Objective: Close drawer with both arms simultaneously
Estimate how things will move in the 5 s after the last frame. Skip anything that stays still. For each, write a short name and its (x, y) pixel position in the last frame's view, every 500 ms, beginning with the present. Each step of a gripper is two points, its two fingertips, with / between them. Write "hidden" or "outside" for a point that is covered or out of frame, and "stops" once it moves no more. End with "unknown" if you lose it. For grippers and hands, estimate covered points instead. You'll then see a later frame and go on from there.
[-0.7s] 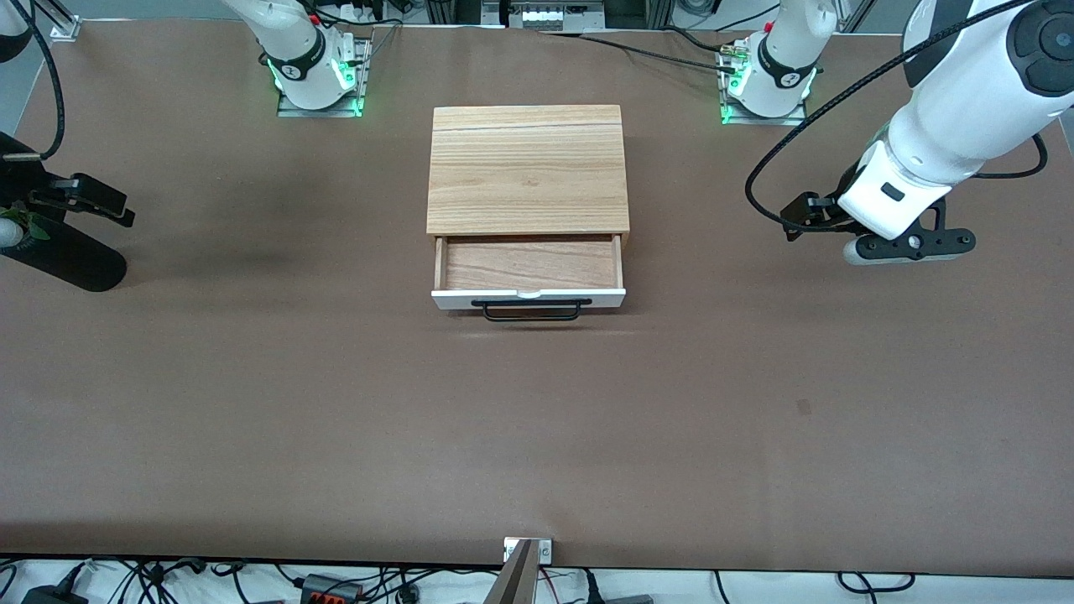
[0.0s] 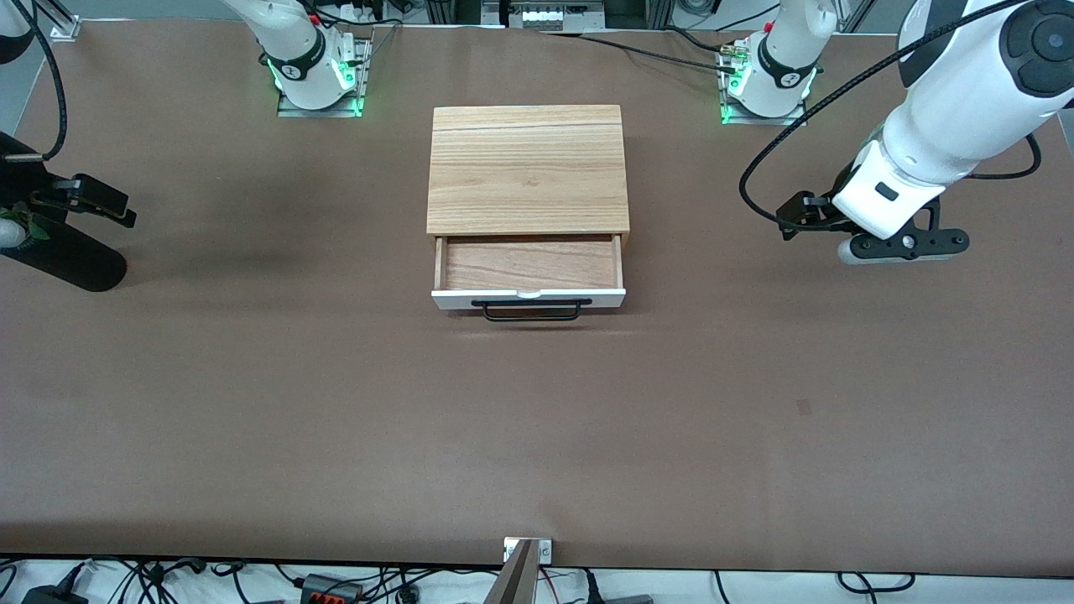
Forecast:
robot's left gripper: (785, 235)/(847, 230) (746, 252)/(807, 252) (682, 283)/(736, 286) (640, 338)/(690, 341) (619, 333)/(668, 338) (615, 318)/(663, 324) (610, 307)/(658, 313) (608, 304)/(656, 311) (609, 302)/(657, 308) (609, 299)/(657, 306) (608, 288)/(655, 295)
robot's right gripper: (68, 217)/(131, 221) (91, 220)/(151, 223) (162, 257)/(220, 254) (249, 341)/(302, 334) (344, 376)/(386, 374) (407, 375)/(450, 373) (425, 359)/(467, 355) (433, 350)/(475, 346) (434, 335)/(476, 330) (434, 312)/(476, 307) (434, 301)/(476, 296)

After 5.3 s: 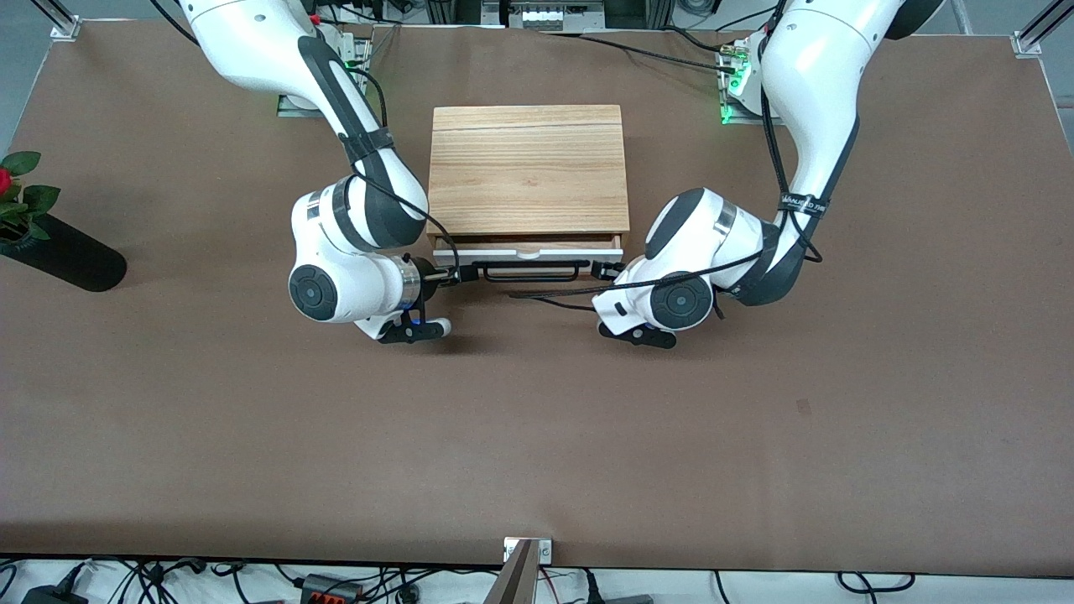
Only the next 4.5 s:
robot's left gripper: (606, 269)/(652, 278) (609, 258)/(655, 267) (609, 258)/(655, 266) (615, 277)/(663, 285) (686, 301)/(740, 303) (774, 283)/(839, 281) (795, 264)/(861, 261) (785, 261)/(851, 259) (797, 244)/(866, 241) (812, 225)/(878, 221)
robot's right gripper: (431, 278)/(472, 272) (427, 255)/(468, 249) (423, 254)/(465, 250) (354, 290)/(405, 281) (248, 290)/(309, 288) (133, 269)/(198, 268) (46, 230)/(114, 227) (50, 222)/(113, 217) (63, 204)/(127, 206) (68, 205)/(132, 206)

